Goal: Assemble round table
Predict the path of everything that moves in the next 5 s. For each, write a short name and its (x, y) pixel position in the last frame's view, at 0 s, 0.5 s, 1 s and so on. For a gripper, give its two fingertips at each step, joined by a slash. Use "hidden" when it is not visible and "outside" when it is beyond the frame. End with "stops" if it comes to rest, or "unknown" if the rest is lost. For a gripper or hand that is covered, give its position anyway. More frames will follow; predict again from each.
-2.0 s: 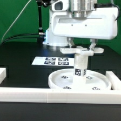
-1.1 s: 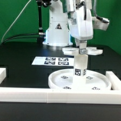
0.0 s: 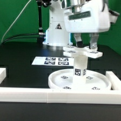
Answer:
gripper: (81, 47)/(92, 48) (79, 46)/(98, 46) (76, 46)/(98, 44) (74, 47)/(95, 44) (77, 49)/(91, 45) (78, 49)/(87, 45) (83, 50)/(83, 45) (87, 52)/(84, 47) (84, 53)/(82, 47) (82, 52)/(80, 47) (80, 53)/(79, 48)

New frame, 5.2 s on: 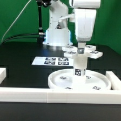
white cross-shaped table base: (82, 56) (82, 56) (81, 56) (81, 56) (80, 56) (77, 56) (77, 56) (78, 56) (79, 56) (80, 57) (81, 57)
white cylindrical table leg: (80, 74) (80, 74) (79, 74) (79, 74) (78, 74) (76, 74) (76, 74) (76, 74) (77, 74) (79, 74) (79, 74)
white round tabletop: (80, 82) (80, 82) (79, 82) (79, 82) (78, 82) (76, 82) (76, 82) (76, 82) (78, 82) (79, 82) (79, 82)
gripper: (81, 53)/(79, 48) (82, 52)/(80, 47) (81, 52)/(80, 48) (85, 55)/(82, 50) (77, 56)/(77, 51) (77, 56)/(77, 52) (73, 56)/(81, 53) (72, 55)/(83, 53) (71, 54)/(86, 54) (74, 54)/(88, 55) (76, 54)/(87, 56)

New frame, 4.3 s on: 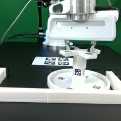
gripper: (73, 54)/(88, 55) (75, 54)/(88, 55) (78, 54)/(85, 56) (80, 54)/(82, 56) (81, 54)/(81, 56) (82, 43)/(86, 44) (82, 43)/(95, 44) (82, 44)/(101, 43) (78, 44)/(100, 42) (77, 45)/(98, 42) (81, 49)/(93, 45)

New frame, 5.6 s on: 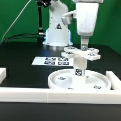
gripper: (84, 50)/(85, 46) (84, 50)/(79, 46) (84, 52)/(83, 48) (81, 53)/(81, 49) (80, 58)/(80, 52) (79, 57)/(80, 53) (77, 56)/(84, 53) (75, 55)/(87, 54) (74, 54)/(88, 54) (75, 53)/(87, 55) (76, 53)/(85, 54)

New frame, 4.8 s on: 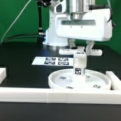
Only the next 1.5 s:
gripper: (75, 53)/(86, 55) (79, 53)/(84, 54) (81, 52)/(82, 54) (84, 38)/(87, 38)

